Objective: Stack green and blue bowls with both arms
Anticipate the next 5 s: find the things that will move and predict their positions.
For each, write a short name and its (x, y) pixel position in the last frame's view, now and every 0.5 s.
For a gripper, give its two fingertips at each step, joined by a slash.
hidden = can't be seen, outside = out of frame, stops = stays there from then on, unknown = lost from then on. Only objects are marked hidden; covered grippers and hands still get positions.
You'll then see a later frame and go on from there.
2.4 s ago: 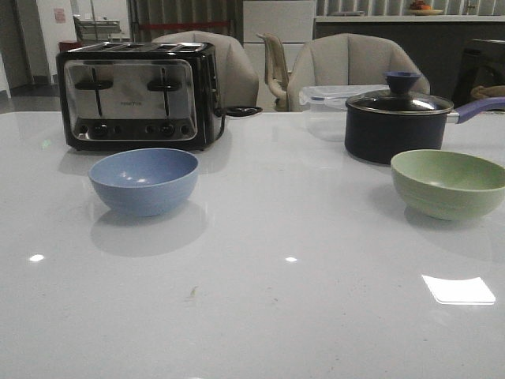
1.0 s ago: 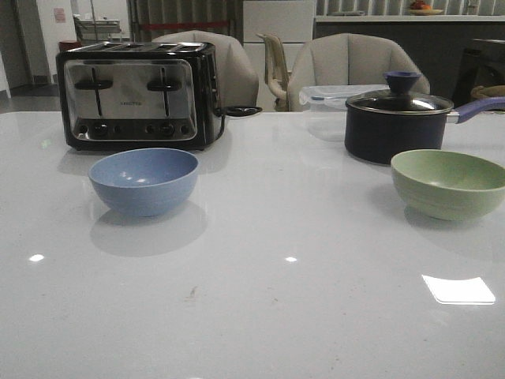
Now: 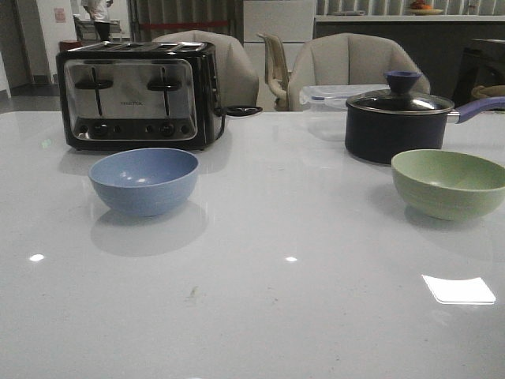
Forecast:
green bowl: (450, 184) (450, 184) (450, 184) (450, 184) (450, 184) (442, 153) (316, 129) (274, 158) (257, 198) (243, 229) (243, 229)
robot's right gripper: outside outside outside (499, 162)/outside (476, 193)/outside (490, 178)/outside (348, 118)/(362, 117) (279, 208)/(292, 206) (269, 193)/(303, 188) (292, 63)/(332, 58) outside

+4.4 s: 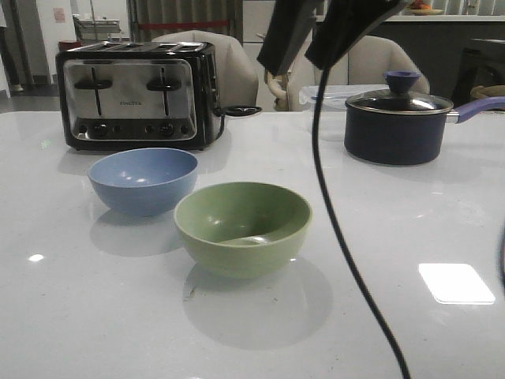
blue bowl: (144, 181) (144, 181) (144, 181) (144, 181) (144, 181) (144, 181) (139, 126) (179, 62) (229, 143) (245, 194) (241, 204)
robot's left gripper: outside outside outside (4, 111)/(61, 118) (75, 153)/(118, 160) (96, 182)/(120, 187) (102, 165)/(111, 166) (134, 51)/(144, 51) (196, 134)/(206, 136) (209, 186)/(220, 189) (186, 99)/(229, 103)
robot's right gripper: (271, 80)/(310, 75) (466, 77)/outside outside stops

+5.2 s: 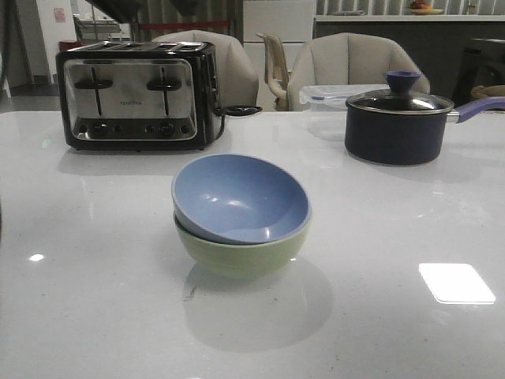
robot's left gripper: (142, 23)/(192, 18) outside outside outside outside outside outside outside stops

